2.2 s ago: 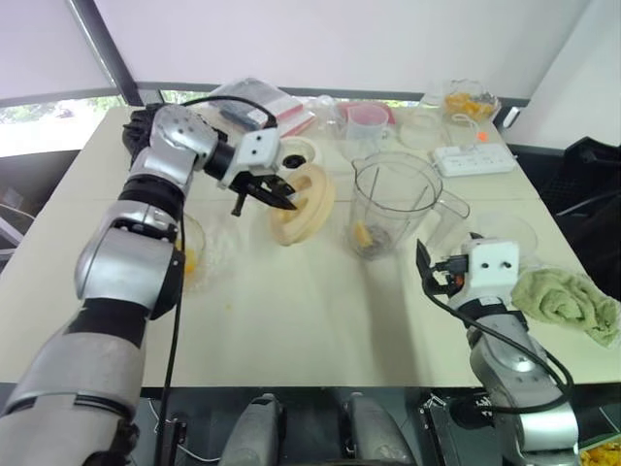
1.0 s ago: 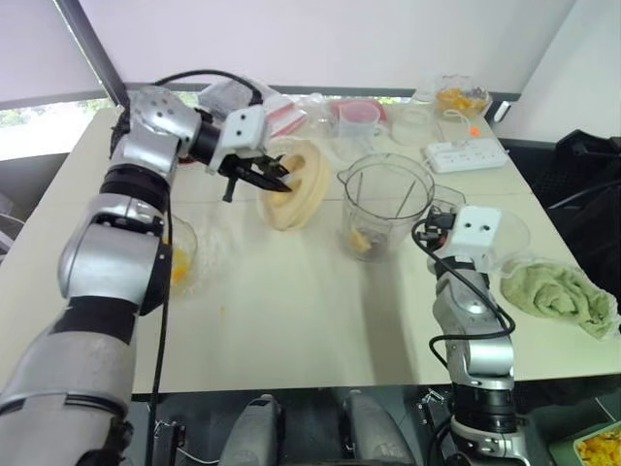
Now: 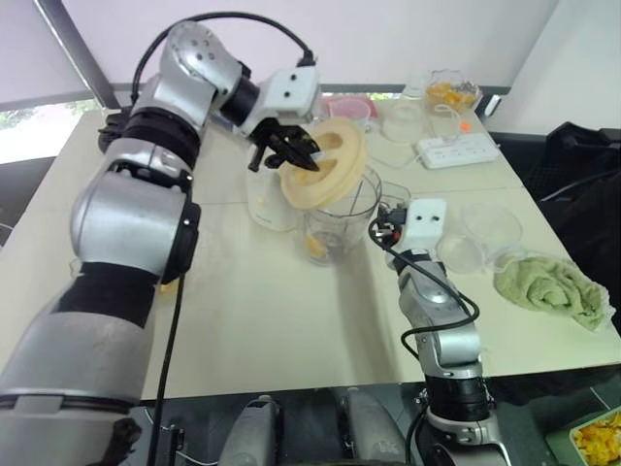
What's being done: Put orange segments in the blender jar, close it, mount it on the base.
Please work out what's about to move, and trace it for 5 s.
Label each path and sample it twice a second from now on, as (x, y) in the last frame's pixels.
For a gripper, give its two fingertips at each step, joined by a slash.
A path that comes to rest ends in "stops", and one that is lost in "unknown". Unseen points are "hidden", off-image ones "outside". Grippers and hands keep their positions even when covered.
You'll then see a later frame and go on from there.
yellow blender lid: (324, 163) (310, 165) (313, 170) (320, 183) (329, 196) (333, 202) (337, 208) (342, 207) (348, 203) stops
clear blender jar: (343, 208) (334, 208) (333, 210) (332, 214) (335, 219) (338, 224) (342, 230) (346, 230) (350, 228) stops
left gripper: (319, 170)/(320, 150) (307, 171)/(310, 152) (307, 174)/(311, 157) (316, 186)/(322, 171) (325, 198)/(332, 183) (328, 203)/(336, 189) (332, 209)/(340, 195) (338, 207)/(345, 193) (343, 203)/(351, 189) (346, 203)/(354, 188) (346, 204)/(356, 189)
right gripper: (381, 203)/(400, 202) (375, 197)/(393, 197) (373, 203)/(391, 203) (372, 209)/(391, 208) (374, 216)/(392, 215) (379, 222)/(396, 221) (384, 229)/(400, 227) (387, 230)/(404, 228) (389, 229)/(409, 229) stops

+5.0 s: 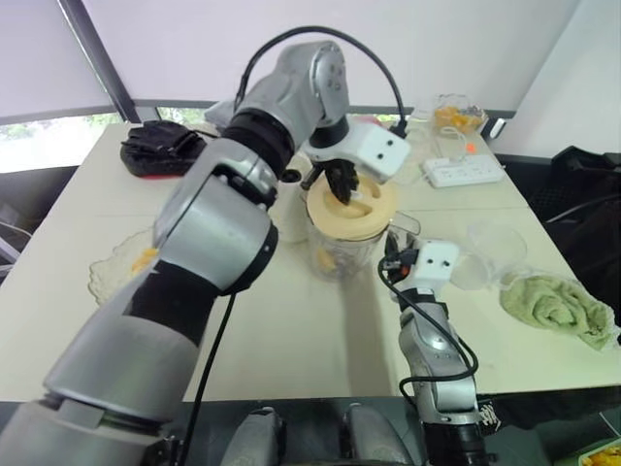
yellow blender lid: (351, 205) (350, 215) (350, 220) (352, 217) (353, 216) (349, 215) (346, 213) (340, 212) (340, 210) (318, 217) (335, 215)
clear blender jar: (353, 229) (352, 235) (352, 238) (354, 236) (355, 237) (352, 236) (349, 235) (343, 233) (343, 231) (325, 232) (339, 232)
left gripper: (346, 204)/(356, 189) (344, 214)/(355, 200) (344, 220)/(354, 206) (348, 220)/(354, 202) (351, 218)/(353, 199) (348, 217)/(350, 199) (346, 216)/(347, 198) (343, 219)/(344, 199) (357, 213)/(354, 196) (359, 49)/(344, 47) (280, 230)/(270, 216)
right gripper: (390, 231)/(411, 233) (391, 241)/(412, 243) (392, 246)/(413, 248) (395, 242)/(416, 244) (397, 236)/(418, 239) (394, 234)/(415, 236) (392, 231)/(413, 233) (385, 228)/(406, 229) (383, 225)/(405, 225) (368, 226)/(387, 220) (382, 220)/(400, 214)

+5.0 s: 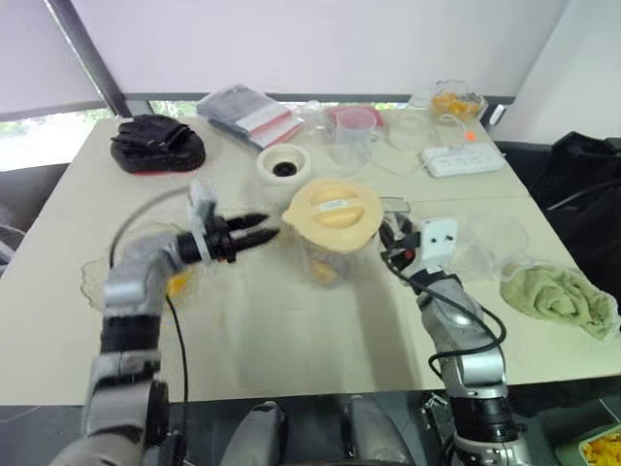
yellow blender lid: (335, 215) (355, 164) (361, 80) (309, 10) (263, 26) (259, 41) (265, 52) (270, 60) (267, 61) (265, 62) (260, 64)
clear blender jar: (339, 232) (355, 193) (360, 130) (314, 79) (271, 93) (267, 100) (272, 107) (275, 111) stops
left gripper: (280, 230)/(270, 216) (293, 224)/(280, 211) (310, 234)/(295, 223) (305, 245)/(288, 232) (297, 249)/(278, 236) (295, 251)/(276, 239) (297, 253)/(279, 240) (299, 254)/(281, 241) (300, 254)/(282, 241) (303, 254)/(284, 240) (308, 251)/(289, 237)
right gripper: (382, 220)/(400, 214) (402, 178)/(418, 170) (413, 104)/(430, 95) (367, 47)/(385, 42) (322, 59)/(338, 54) (316, 70)/(333, 64) (321, 81)/(337, 75) (323, 88)/(339, 82) (321, 92)/(338, 86) (321, 97)/(338, 92) (318, 109)/(341, 104)

